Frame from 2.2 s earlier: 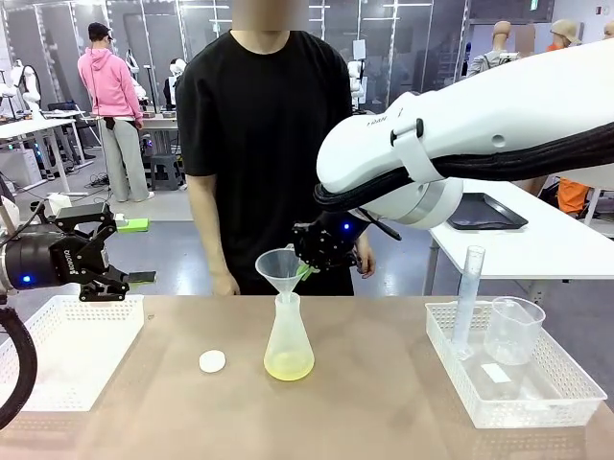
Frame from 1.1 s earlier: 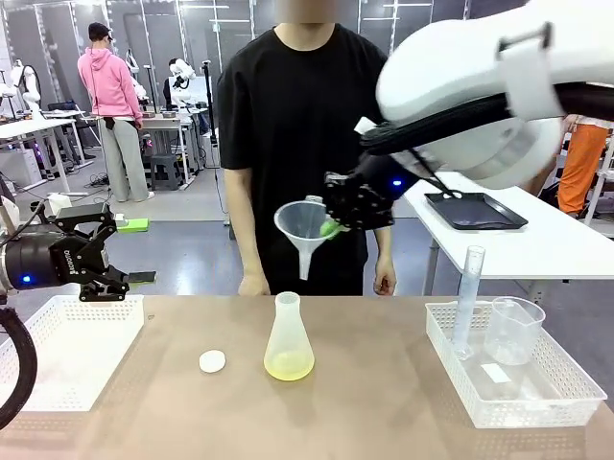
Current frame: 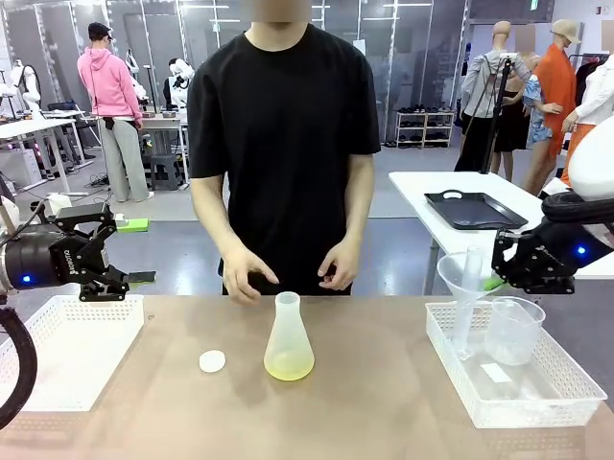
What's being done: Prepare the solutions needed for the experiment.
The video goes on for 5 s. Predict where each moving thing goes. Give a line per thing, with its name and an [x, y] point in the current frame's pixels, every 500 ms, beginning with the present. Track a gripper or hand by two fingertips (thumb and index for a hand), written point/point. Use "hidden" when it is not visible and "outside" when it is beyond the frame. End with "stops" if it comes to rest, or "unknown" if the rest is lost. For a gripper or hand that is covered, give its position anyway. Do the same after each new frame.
clear plastic funnel: [466, 283] [469, 290] [501, 317] [507, 338] [505, 350] [503, 359] [504, 366] [505, 372] stops
conical flask with yellow liquid: [289, 343] [290, 335] [287, 327] [282, 336] [279, 341] [279, 341] [280, 336] [281, 327] [279, 320] stops
white screw cap: [212, 361] [212, 361] [212, 361] [212, 361] [212, 361] [248, 316] [274, 285] [277, 283] [275, 278] stops
hand on the left: [277, 282]/[258, 296] [288, 286]/[284, 309] [287, 278]/[288, 301] [281, 287]/[281, 312] [245, 326]/[241, 347] [252, 303]/[246, 316] [276, 274]/[270, 285] [283, 276]/[276, 287] [279, 264]/[277, 275] [274, 263]/[271, 279] [278, 265]/[264, 285]
hand on the right: [320, 274]/[322, 285] [349, 282]/[351, 289] [354, 285]/[356, 291] [354, 284]/[356, 290] [350, 280]/[353, 285] [310, 284]/[313, 305] [287, 286]/[285, 316] [288, 280]/[282, 306] [285, 274]/[278, 298] stops
robot's right gripper: [489, 289]/[487, 288] [484, 293]/[482, 292] [536, 320]/[534, 319] [529, 336]/[527, 335] [525, 348]/[523, 347] [519, 345]/[511, 339] [522, 344]/[510, 337] [524, 335]/[512, 327] [470, 284]/[460, 275] [440, 278]/[432, 269] [434, 282]/[428, 272]

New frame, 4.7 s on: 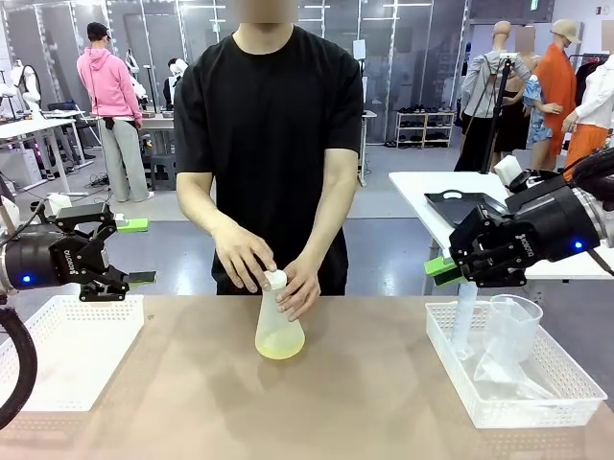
clear plastic funnel: [506, 374] [506, 374] [506, 374] [506, 374] [506, 374] [506, 374] [506, 374] [506, 374] [506, 374] [496, 357] [472, 294]
conical flask with yellow liquid: [279, 322] [274, 322] [273, 327] [272, 345] stops
white screw cap: [274, 280] [271, 279] [271, 282] [270, 302] stops
white perforated plastic basket: [510, 366] [510, 366] [510, 366] [510, 366] [510, 366] [510, 366] [510, 366] [510, 366] [510, 366] [502, 349] [478, 287]
clear graduated cylinder: [466, 304] [466, 304] [466, 304] [466, 304] [466, 304] [466, 304] [466, 304] [466, 304] [466, 304] [460, 289] [445, 236]
clear plastic beaker: [512, 329] [512, 329] [512, 329] [512, 329] [512, 329] [512, 329] [512, 329] [512, 329] [512, 329] [506, 314] [483, 261]
hand on the left: [274, 267]/[268, 287] [281, 264]/[262, 283] [274, 274]/[268, 293] [274, 292]/[267, 314] [271, 284]/[263, 292] [248, 290]/[241, 297] [274, 283]/[267, 292] [335, 265]/[328, 274] [458, 310]/[466, 329] [505, 358]/[524, 384] [471, 295]/[479, 310]
hand on the right: [284, 274]/[278, 300] [280, 273]/[273, 298] [279, 277]/[274, 303] [332, 275]/[336, 284] [358, 273]/[363, 279] [356, 269]/[359, 274] [371, 263]/[371, 268] [402, 255]/[395, 260] [427, 271]/[439, 279] [438, 281]/[451, 288] [431, 236]/[445, 242]
robot's left gripper: [148, 228]/[155, 274] [148, 228]/[155, 274] [148, 228]/[155, 274] [148, 228]/[155, 274] [148, 228]/[155, 274] [159, 254]/[164, 286] [176, 282]/[179, 296] [176, 281]/[179, 294] [211, 329]/[215, 304] [214, 337]/[217, 307] [214, 338]/[218, 307]

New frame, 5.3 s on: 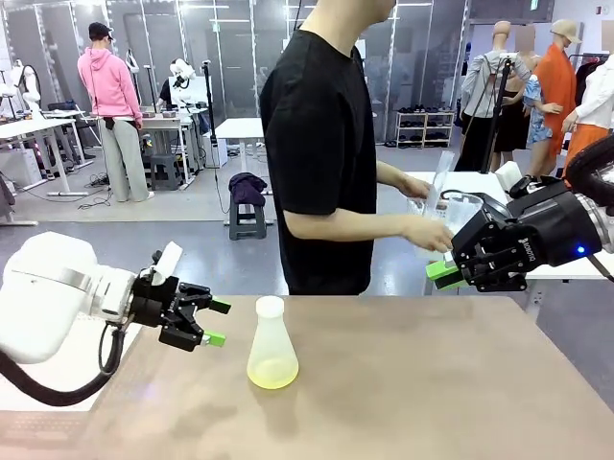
clear plastic funnel: [459, 239] [457, 204] [468, 199] [479, 201] stops
conical flask with yellow liquid: [272, 350] [272, 350] [272, 350] [272, 350] [273, 350] [274, 349] [275, 348] [267, 351] [253, 339] [210, 308] [151, 280]
white screw cap: [270, 307] [270, 307] [270, 307] [270, 307] [270, 306] [275, 305] [279, 304] [266, 307] [251, 297] [207, 263] [146, 233]
white perforated plastic basket: [459, 233] [452, 202] [463, 196] [475, 198] [474, 201] stops
clear graduated cylinder: [436, 191] [430, 168] [441, 168] [454, 174] stops
clear plastic beaker: [461, 215] [456, 186] [467, 184] [479, 189] stops
hand on the left: [450, 235]/[451, 248] [452, 201]/[453, 210] [467, 197]/[470, 205] [481, 200]/[484, 208] [466, 204]/[467, 215] [412, 231]/[411, 243] [358, 259]/[355, 271] [374, 265]/[371, 276] [405, 269]/[401, 277] [419, 267]/[413, 273] [418, 264]/[411, 270]
hand on the right: [425, 195]/[442, 202] [419, 172]/[431, 178] [432, 172]/[441, 178] [444, 177]/[453, 181] [441, 178]/[452, 178] outside outside outside outside outside outside
robot's left gripper: [223, 341]/[229, 309] [233, 344]/[241, 314] [248, 337]/[253, 308] [262, 339]/[267, 311] [280, 337]/[284, 310] [296, 335]/[299, 310] [300, 328]/[300, 316] [290, 326]/[290, 321] [282, 319]/[283, 315] [243, 278]/[244, 275] [168, 243]/[171, 238]

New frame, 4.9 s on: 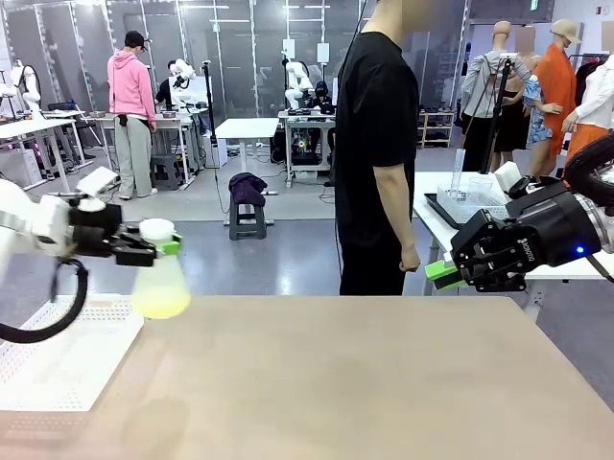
conical flask with yellow liquid: [160, 277] [114, 292] [69, 307] [61, 313] [63, 317] [67, 324] [70, 330] [73, 333] stops
white screw cap: [156, 230] [106, 245] [56, 260] [47, 266] [49, 271] [52, 279] [55, 287] [61, 292] stops
robot's left gripper: [184, 249]/[187, 243] [108, 243]/[111, 237] [81, 273]/[83, 267] [83, 281]/[85, 275] [81, 283]/[84, 277] [82, 293]/[85, 287] [84, 300]/[88, 290] [75, 305]/[85, 283] [66, 304]/[77, 280] [42, 305]/[55, 280] [43, 306]/[56, 282]

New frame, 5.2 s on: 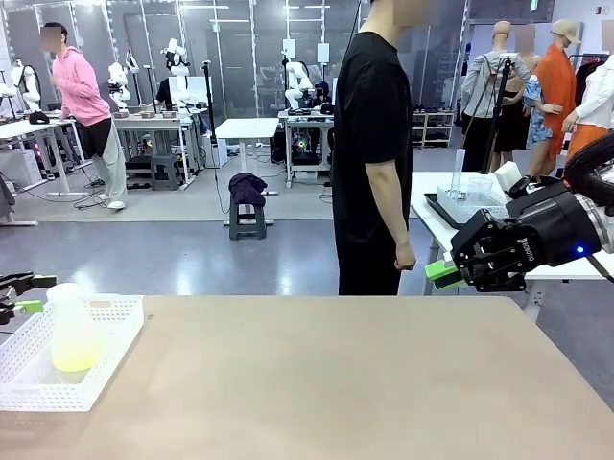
robot's left gripper: [43, 306]/[56, 282] [40, 306]/[53, 281] outside outside outside outside outside outside outside outside outside

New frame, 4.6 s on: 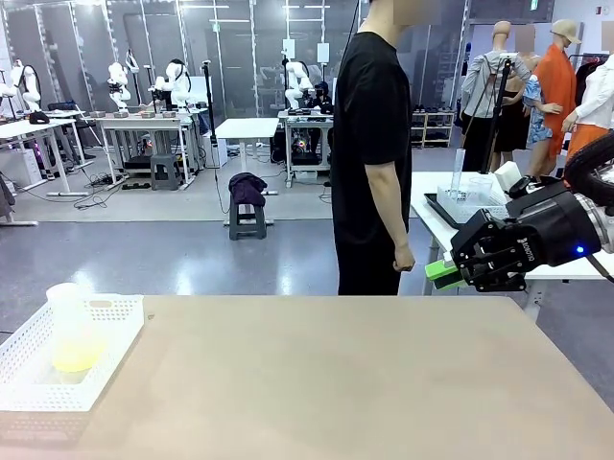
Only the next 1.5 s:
robot's left gripper: outside outside [15, 188]/[57, 207] [111, 215]/[133, 246]

